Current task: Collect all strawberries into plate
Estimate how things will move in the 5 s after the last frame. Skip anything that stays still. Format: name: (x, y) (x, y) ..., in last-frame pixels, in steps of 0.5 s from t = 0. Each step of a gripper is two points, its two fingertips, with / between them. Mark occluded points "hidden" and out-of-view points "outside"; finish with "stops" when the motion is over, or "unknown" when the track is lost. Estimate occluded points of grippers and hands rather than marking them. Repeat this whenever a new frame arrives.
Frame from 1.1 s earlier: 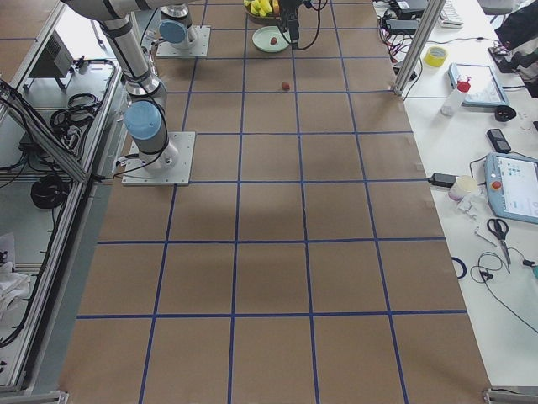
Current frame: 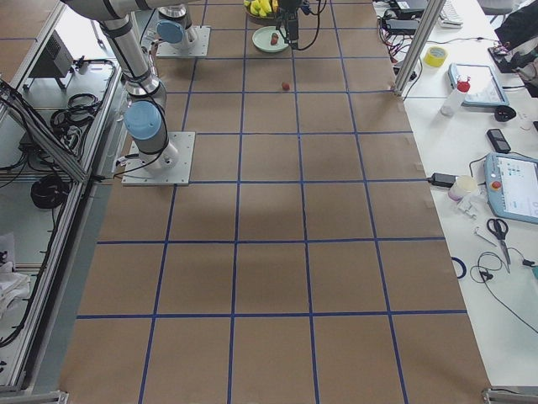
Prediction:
red strawberry: (286, 86) (286, 86) (286, 86) (286, 86) (286, 83) (285, 61) (285, 38) (279, 37) (272, 37) stops
robot's left gripper: (277, 30)/(285, 42) (284, 51)/(295, 59) (279, 71)/(290, 79) (279, 81)/(286, 88) (282, 82)/(286, 86) (287, 61)/(290, 66) (283, 36)/(286, 41) (276, 32)/(279, 40) (283, 17)/(289, 30) (293, 6)/(299, 15) outside

